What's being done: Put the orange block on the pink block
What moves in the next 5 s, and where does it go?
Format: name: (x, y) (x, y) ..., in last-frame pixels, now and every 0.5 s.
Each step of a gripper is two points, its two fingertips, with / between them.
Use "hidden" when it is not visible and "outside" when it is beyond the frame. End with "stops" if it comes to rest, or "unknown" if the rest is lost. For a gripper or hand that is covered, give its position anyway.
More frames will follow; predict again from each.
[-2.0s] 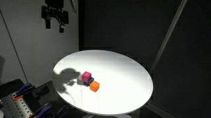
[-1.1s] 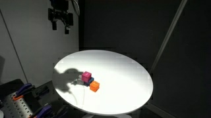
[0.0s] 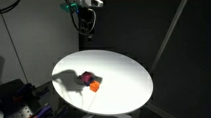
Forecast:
gripper: (89, 42)/(83, 37) (95, 48)/(92, 43) (101, 54)/(99, 49) (102, 57)/(101, 52) (102, 57)/(101, 52) (103, 61)/(101, 55) (105, 67)/(104, 61) (106, 72)/(106, 66) (106, 78)/(106, 72) (105, 82)/(105, 75) (102, 83)/(103, 76)

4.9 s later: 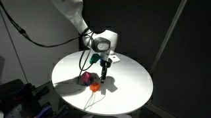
gripper: (102, 83)/(103, 76) (99, 84)/(101, 78) (97, 86)/(100, 79) (95, 87)/(99, 80) (95, 87)/(98, 81) (95, 88)/(98, 81) (95, 88)/(99, 82) (94, 88)/(99, 82) (93, 89)/(98, 83) (93, 90)/(98, 83) (94, 89)/(97, 85)

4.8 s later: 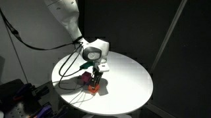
orange block: (94, 88) (94, 88) (93, 86) (93, 83) (90, 81) (87, 75) (84, 69) (83, 69) (83, 68) (82, 64) (81, 60)
gripper: (94, 90)/(97, 85) (94, 89)/(97, 86) (95, 89)/(97, 85) (95, 84)/(96, 80) (93, 80)/(93, 76) (90, 75)/(88, 71) (88, 69)/(85, 66) (87, 68)/(84, 65) (87, 68)/(84, 65) (86, 65)/(83, 63) (85, 59)/(81, 56)

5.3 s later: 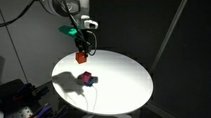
orange block: (81, 57) (83, 56) (86, 54) (89, 55) (90, 59) (92, 63) (90, 66) (88, 67) (87, 69) (87, 70) (86, 71)
gripper: (86, 57)/(81, 55) (88, 55)/(83, 53) (91, 52)/(85, 50) (94, 54)/(89, 52) (96, 58)/(90, 56) (96, 62)/(91, 60) (95, 64)/(90, 63) (93, 66)/(87, 64) (91, 67)/(85, 65) stops

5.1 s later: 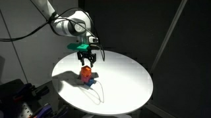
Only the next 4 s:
gripper: (92, 67)/(84, 66) (92, 67)/(84, 65) (92, 67)/(83, 65) (93, 63)/(84, 61) (89, 57)/(79, 54) (80, 55)/(70, 52) (73, 52)/(62, 48) (69, 49)/(57, 45) (67, 48)/(55, 44)

